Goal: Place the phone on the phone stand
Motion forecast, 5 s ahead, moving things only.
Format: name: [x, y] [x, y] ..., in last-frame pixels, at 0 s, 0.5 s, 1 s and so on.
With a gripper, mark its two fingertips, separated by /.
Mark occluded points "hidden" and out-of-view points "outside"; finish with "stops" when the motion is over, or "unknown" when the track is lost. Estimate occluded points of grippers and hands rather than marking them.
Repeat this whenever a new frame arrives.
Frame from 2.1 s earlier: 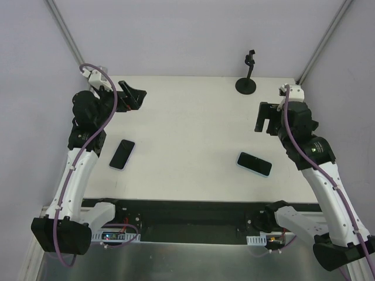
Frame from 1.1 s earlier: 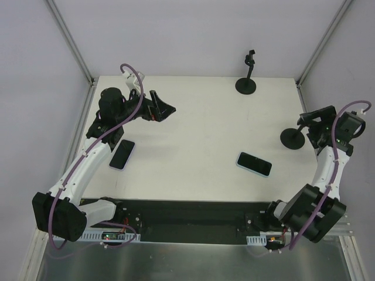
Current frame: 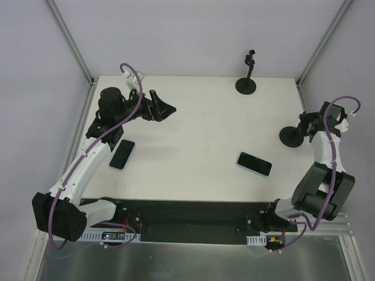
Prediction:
black phone stand: [295, 133] [273, 132] [241, 136] [222, 141] [219, 139] stops
robot's left gripper: [162, 104]/[176, 108] [162, 104]/[176, 108] [162, 104]/[176, 108] [163, 105]/[177, 108] [179, 114]/[192, 119] [196, 131]/[208, 142] [194, 130]/[207, 141] [194, 128]/[206, 139] stops
robot's right gripper: [300, 117]/[301, 125] [280, 116]/[282, 124] [236, 124]/[240, 130] [210, 123]/[224, 134] [210, 135]/[226, 137] [231, 133]/[246, 134] [218, 131]/[231, 128] [215, 136]/[230, 134] [219, 136]/[232, 135] [226, 136]/[237, 135] [217, 135]/[232, 132]

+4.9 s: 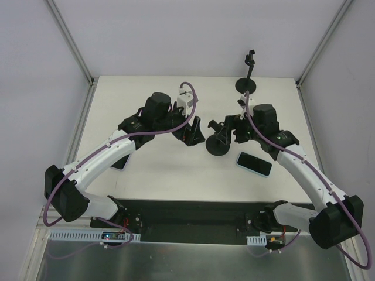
black phone stand: [218, 139] [217, 140] [210, 144] [202, 161] [200, 151] [196, 145] [190, 140] [190, 137] [206, 143] [205, 143] [197, 143]
robot's left gripper: [193, 128]/[206, 139] [193, 128]/[205, 139] [189, 125]/[200, 132] [187, 124]/[195, 124] [201, 130]/[203, 131] [209, 144]/[208, 146] [204, 134]/[205, 135] [194, 130]/[200, 134] [194, 127]/[203, 134] [199, 130]/[208, 137] [202, 130]/[208, 136]
robot's right gripper: [218, 136]/[233, 133] [219, 133]/[224, 132] [215, 136]/[218, 134] [204, 145]/[205, 142] [209, 129]/[211, 127] [208, 123]/[210, 122] [207, 119]/[210, 117] [207, 120]/[211, 119] [224, 124]/[227, 125] [222, 125]/[225, 126] [214, 125]/[217, 127]

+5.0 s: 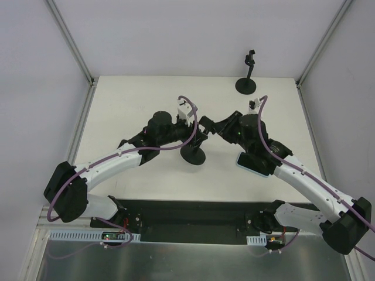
robot's left gripper: [202, 130]/[208, 136] [203, 131]/[205, 133] [202, 133]/[203, 133] [202, 135]/[203, 135] [191, 137]/[196, 137] [188, 138]/[196, 137] [185, 129]/[193, 129] [186, 130]/[194, 130] [187, 130]/[195, 130] [185, 127]/[193, 128] [186, 115]/[194, 116]
robot's right gripper: [214, 125]/[217, 127] [211, 125]/[214, 127] [213, 129]/[216, 130] [211, 133]/[214, 133] [206, 138]/[209, 137] [206, 140]/[209, 138] [205, 142]/[216, 132] [207, 146]/[217, 136] [207, 142]/[214, 137] [208, 143]/[225, 132] [248, 153]/[263, 165]

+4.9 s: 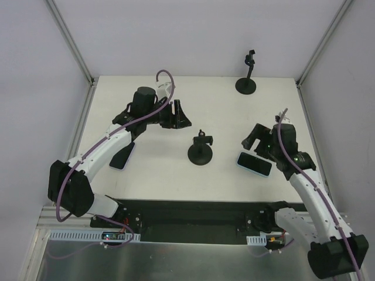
phone in light blue case: [254, 164] [254, 164] [255, 161] [255, 157] [255, 157] [255, 157] [255, 157] [255, 157] [254, 155] [248, 144] [242, 133]
robot's left gripper: [183, 122]/[192, 123] [188, 117]/[196, 118] [189, 119]/[196, 121] [188, 119]/[195, 122] [188, 119]/[196, 122] [188, 119]/[196, 122] [188, 119]/[196, 122] [189, 120]/[196, 122] [189, 120]/[196, 123] [189, 120]/[196, 123] [202, 130]/[208, 137]
robot's right gripper: [243, 142]/[260, 150] [244, 167]/[254, 184] [250, 155]/[257, 172] [254, 142]/[268, 155] [249, 152]/[266, 161] [248, 154]/[264, 165] [248, 150]/[263, 163] [248, 151]/[263, 164] [249, 153]/[261, 163] [246, 152]/[259, 160] [235, 130]/[250, 134]

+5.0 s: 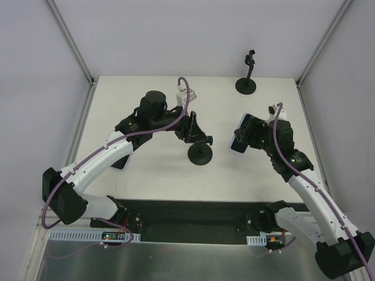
phone in light blue case: [243, 133] [231, 128] [218, 125] [212, 126] [212, 129] [216, 127] [221, 127] [225, 129] [227, 131] [217, 142] [211, 149]
robot's left gripper: [201, 130]/[208, 136] [203, 132]/[209, 140] [204, 132]/[209, 139] [205, 133]/[207, 135] [203, 136]/[204, 137] [207, 135]/[208, 136] [211, 135]/[211, 135] [215, 137]/[215, 138] [217, 140]/[217, 141] [210, 132]/[211, 141] [210, 141]/[210, 145]
robot's right gripper: [237, 131]/[251, 135] [218, 126]/[232, 129] [210, 121]/[224, 127] [205, 123]/[218, 128] [208, 130]/[225, 130] [207, 156]/[219, 148] [211, 152]/[215, 145] [214, 148]/[216, 145] [216, 148]/[216, 147] [212, 158]/[212, 157] [209, 165]/[209, 164]

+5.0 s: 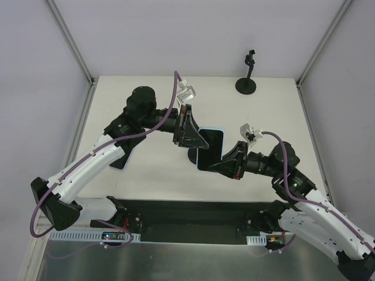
phone in light blue case: [210, 149] [207, 150] [207, 148] [206, 148] [187, 140] [174, 140] [171, 139] [173, 140] [178, 144] [190, 150] [202, 150]
robot's left gripper: [210, 141]/[210, 145] [210, 141]/[210, 144] [211, 138]/[212, 141] [212, 137]/[212, 138] [192, 128]/[194, 129] [176, 128]/[178, 130] [173, 128]/[174, 129] [176, 128]/[177, 129] [179, 130]/[181, 132] [194, 144]/[194, 146] [214, 143]/[213, 145]
robot's right gripper: [209, 166]/[209, 164] [207, 166]/[207, 165] [205, 165]/[206, 163] [205, 165]/[205, 164] [207, 161]/[219, 152] [210, 151]/[225, 147] [208, 144]/[216, 141] [207, 142]/[211, 140] [210, 141]/[211, 140] [208, 141]/[208, 141] [208, 142]/[208, 142]

